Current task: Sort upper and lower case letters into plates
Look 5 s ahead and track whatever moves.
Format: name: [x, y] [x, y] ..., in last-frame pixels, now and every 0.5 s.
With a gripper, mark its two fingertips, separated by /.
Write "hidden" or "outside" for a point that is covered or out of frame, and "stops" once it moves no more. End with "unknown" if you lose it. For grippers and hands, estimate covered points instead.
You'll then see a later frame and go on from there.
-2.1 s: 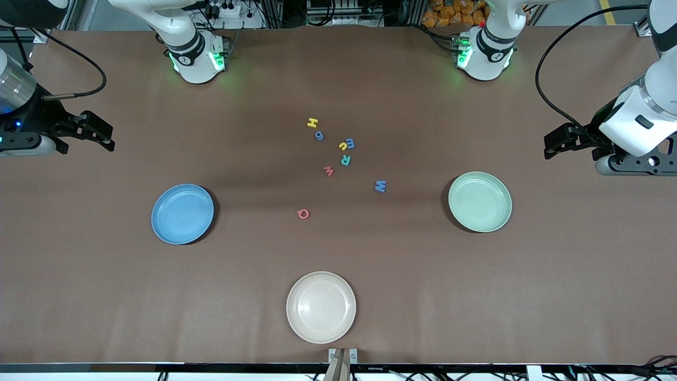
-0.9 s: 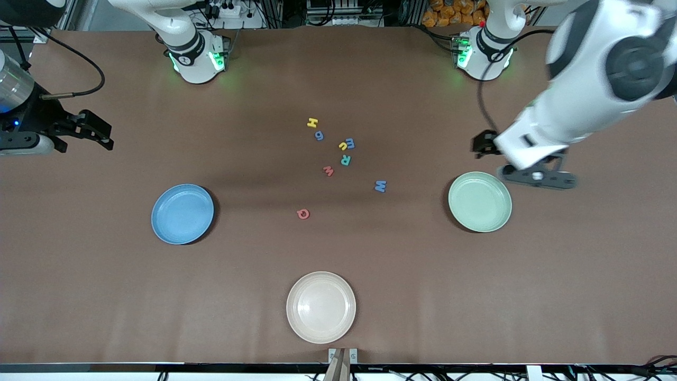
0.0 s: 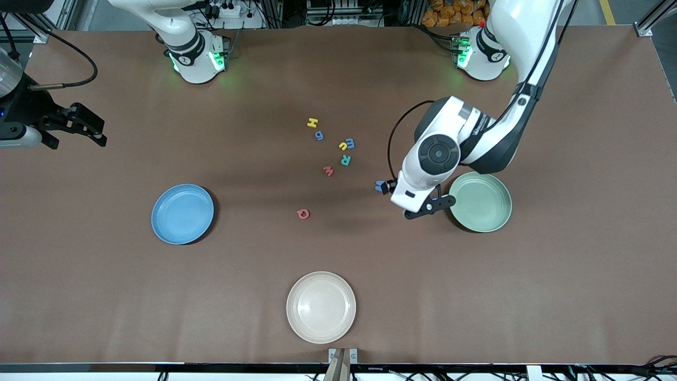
robot's left gripper: [391, 190]/[421, 180] [384, 194]/[410, 180] [375, 191]/[403, 195] [373, 187]/[399, 197] [371, 182]/[396, 193] [371, 188]/[397, 196] [367, 185]/[393, 192] [371, 188]/[387, 192] [373, 189]/[383, 191] [387, 191]/[397, 193] [439, 196]/[449, 200]
robot's right gripper: [59, 145]/[104, 143] [57, 147]/[101, 145] [57, 147]/[100, 146] [57, 149]/[100, 148] [58, 153]/[100, 152] [60, 157]/[102, 156] [61, 159]/[102, 158] [61, 159]/[102, 158] [63, 159]/[104, 158] [65, 159]/[106, 157] [107, 162]/[147, 156]

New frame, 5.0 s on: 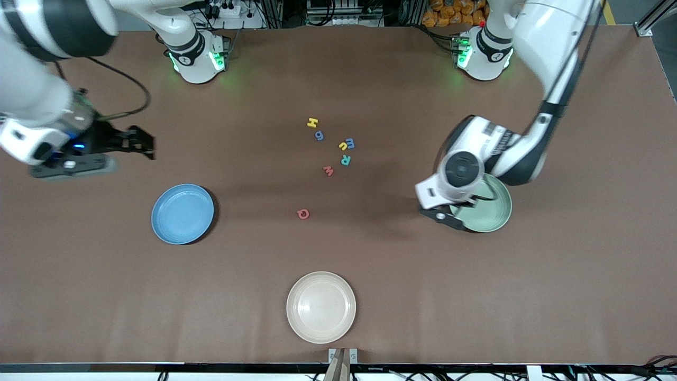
robot's left gripper: [442, 197]/[453, 201] [470, 198]/[482, 205] [453, 194]/[481, 206] [426, 195]/[455, 201] [419, 200]/[448, 202] [419, 200]/[448, 202] [417, 200]/[446, 202] [387, 199]/[416, 201] [372, 198]/[401, 202] [328, 195]/[357, 205] [299, 205]/[324, 220]
robot's right gripper: [110, 162]/[151, 156] [220, 166]/[255, 160] [275, 169]/[306, 162] [317, 166]/[337, 158] [320, 171]/[336, 162] [322, 173]/[337, 164] [322, 174]/[335, 166] [320, 175]/[327, 171] [267, 185]/[275, 182] [198, 205]/[206, 204] [167, 206]/[177, 205]

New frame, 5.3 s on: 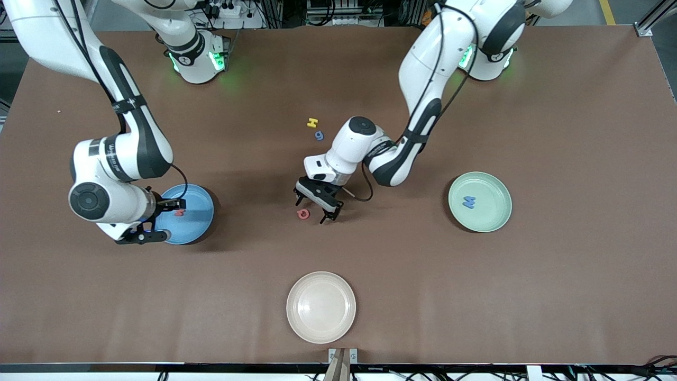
robot's left gripper: [297, 206]/[320, 222] [292, 203]/[312, 220] [298, 210]/[317, 228] [296, 210]/[313, 227] [296, 211]/[310, 226] [296, 214]/[308, 225] stops
robot's right gripper: [155, 207]/[178, 206] [108, 200]/[144, 201] [112, 185]/[149, 184] [118, 183]/[156, 181] [90, 175]/[130, 175] [60, 161]/[102, 164] [62, 150]/[102, 153] [63, 148]/[103, 150] [58, 148]/[98, 149] [61, 149]/[101, 149] [74, 154]/[113, 153]

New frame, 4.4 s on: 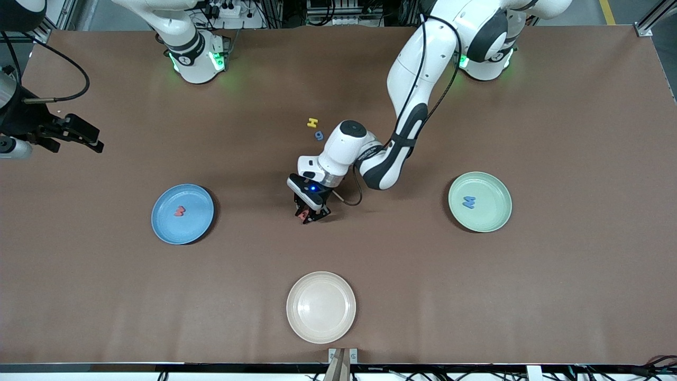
red letter Q: [304, 215] [304, 215] [304, 215] [304, 215] [307, 215] [311, 214] [322, 214] [329, 215] hidden hidden hidden
robot's left gripper: [297, 216]/[303, 223] [297, 216]/[303, 223] [297, 216]/[303, 223] [297, 216]/[304, 223] [299, 217]/[306, 223] [305, 217]/[313, 223] [312, 214]/[319, 220] [346, 220]/[353, 228] [381, 208]/[387, 216] [420, 203]/[426, 211] [462, 199]/[468, 208]
robot's right gripper: [60, 149]/[100, 149] [71, 152]/[111, 152] [76, 155]/[115, 153] [77, 152]/[116, 151] [73, 152]/[112, 151] [69, 151]/[109, 150] [63, 151]/[105, 149] [62, 149]/[103, 148] [62, 148]/[103, 147] [65, 148]/[107, 146] [69, 148]/[110, 146]

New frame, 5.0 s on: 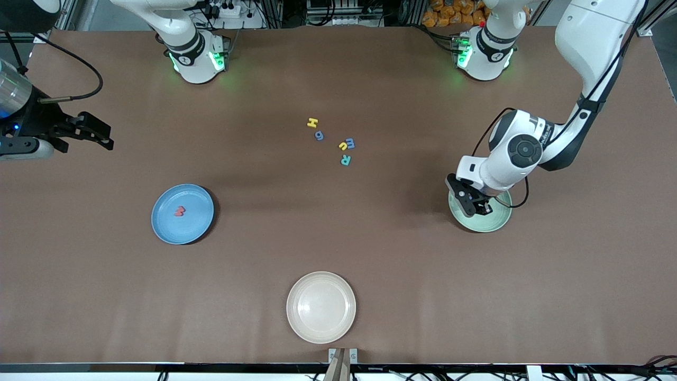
robot's left gripper: [462, 199]/[468, 208] [475, 194]/[480, 203] [474, 192]/[481, 203] [461, 186]/[477, 205] [444, 185]/[470, 199] [439, 185]/[468, 191] [437, 186]/[466, 191] [423, 184]/[452, 186] [417, 182]/[446, 183] [410, 181]/[439, 182] [403, 180]/[432, 181]
robot's right gripper: [69, 148]/[111, 146] [77, 149]/[119, 146] [172, 159]/[210, 153] [262, 154]/[293, 140] [297, 143]/[322, 129] [316, 132]/[333, 121] [314, 136]/[329, 128] [314, 136]/[328, 129] [312, 138]/[326, 131] [312, 140]/[323, 134] [309, 147]/[316, 144]

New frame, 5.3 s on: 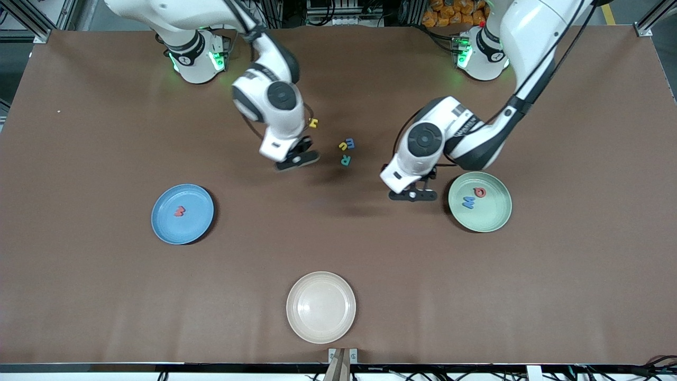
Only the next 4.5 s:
robot's left gripper: [390, 178]/[419, 178] [332, 141]/[360, 144] [317, 124]/[343, 129] [303, 131]/[329, 133] [295, 124]/[321, 124] [298, 126]/[323, 126] [299, 124]/[323, 125] [301, 127]/[326, 128] stops
robot's right gripper: [285, 161]/[292, 159] [205, 196]/[213, 195] [180, 204]/[189, 203] [167, 214]/[188, 214] [125, 205]/[159, 204] [96, 175]/[135, 173] [80, 160]/[121, 159] [79, 156]/[120, 154] [76, 155]/[117, 154] [66, 149]/[108, 148]

